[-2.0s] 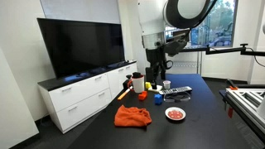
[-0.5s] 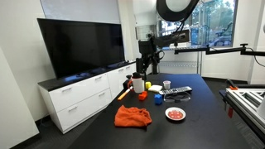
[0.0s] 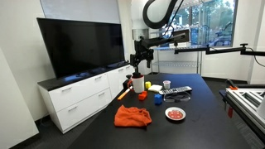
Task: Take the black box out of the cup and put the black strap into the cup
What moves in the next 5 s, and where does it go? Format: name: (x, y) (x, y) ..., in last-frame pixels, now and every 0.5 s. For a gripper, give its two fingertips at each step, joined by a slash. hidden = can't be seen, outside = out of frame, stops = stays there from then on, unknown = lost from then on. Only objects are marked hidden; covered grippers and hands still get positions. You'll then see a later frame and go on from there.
black box: (138, 82) (138, 82) (138, 82) (138, 82) (138, 82) (138, 82) (130, 67) (127, 65) (128, 75) (129, 86) (131, 91)
black strap: (150, 53) hidden hidden hidden hidden hidden (136, 48) (134, 44) (135, 51) (137, 58) (140, 65)
gripper: (148, 68)/(137, 72) (143, 67)/(132, 71) (141, 67)/(131, 70) (142, 71)/(131, 75) (140, 73)/(132, 76) (138, 74)/(134, 76) (132, 60)/(128, 61) (129, 56)/(125, 57) (123, 67)/(119, 68) (128, 77)/(124, 78) (133, 84)/(129, 85)

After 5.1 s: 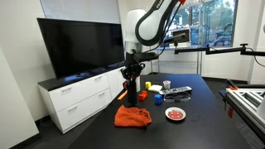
gripper: (133, 84)/(129, 85) (135, 83)/(128, 85) (137, 80)/(126, 85) (137, 80)/(126, 83) (138, 81)/(126, 83) (133, 86)/(121, 88) (132, 90)/(120, 93) (131, 93)/(121, 96) (127, 96)/(124, 97) (123, 92)/(119, 92) (121, 73)/(112, 76)

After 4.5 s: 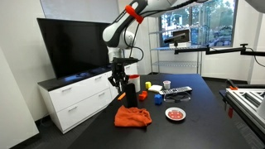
black box: (131, 96) (131, 96) (131, 96) (131, 96) (131, 96) (132, 96) (132, 96) (129, 95) (127, 94) stops
black strap: hidden hidden hidden (133, 59) (136, 62) (138, 65) (139, 68) (139, 68) (143, 72) (148, 79) (153, 85)
gripper: (123, 93)/(120, 93) (120, 74)/(112, 76) (127, 76)/(120, 80) (131, 79)/(129, 83) (130, 80)/(131, 84) (130, 84)/(131, 90) (131, 88)/(132, 92) (131, 90)/(132, 92) (126, 89)/(125, 91) (128, 90)/(126, 92) (133, 91)/(130, 94)

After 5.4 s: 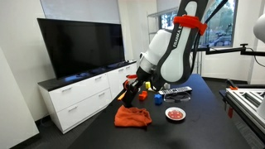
black box: (130, 94) (131, 94) (132, 95) (136, 99) (137, 102) stops
black strap: (155, 88) (156, 104) (157, 114) stops
gripper: (134, 91)/(131, 94) (135, 91)/(132, 93) (135, 90)/(132, 93) (137, 89)/(132, 93) (139, 86)/(130, 93) (140, 83)/(130, 90) (143, 81)/(133, 88) (146, 76)/(137, 83) (148, 74)/(141, 81) (150, 74)/(143, 81) (160, 78)/(155, 86)

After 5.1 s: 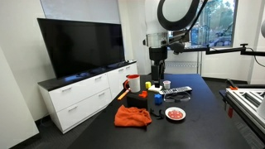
gripper: (161, 79)/(157, 87) (165, 87)/(163, 96) (162, 91)/(161, 101) (163, 91)/(162, 101) (164, 93)/(162, 103) (159, 90)/(154, 99) (154, 93)/(147, 102) (150, 96)/(142, 106) (153, 101)/(147, 112) (156, 105)/(150, 116) (158, 105)/(153, 116)

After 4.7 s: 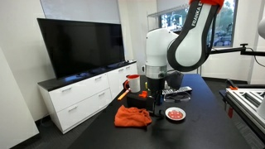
black strap: (157, 114) (157, 114) (157, 114) (157, 112) (156, 110) (151, 105) (140, 86) (137, 80) (137, 71) (134, 70) (132, 70)
gripper: (157, 105)/(152, 116) (158, 107)/(154, 118) (158, 110)/(155, 119) (156, 112)/(154, 115) (155, 113)/(155, 113) (152, 111)/(152, 111) (139, 89)/(139, 89) (139, 86)/(139, 86) (135, 74)/(135, 75) (132, 73)/(132, 73) (131, 72)/(131, 72)

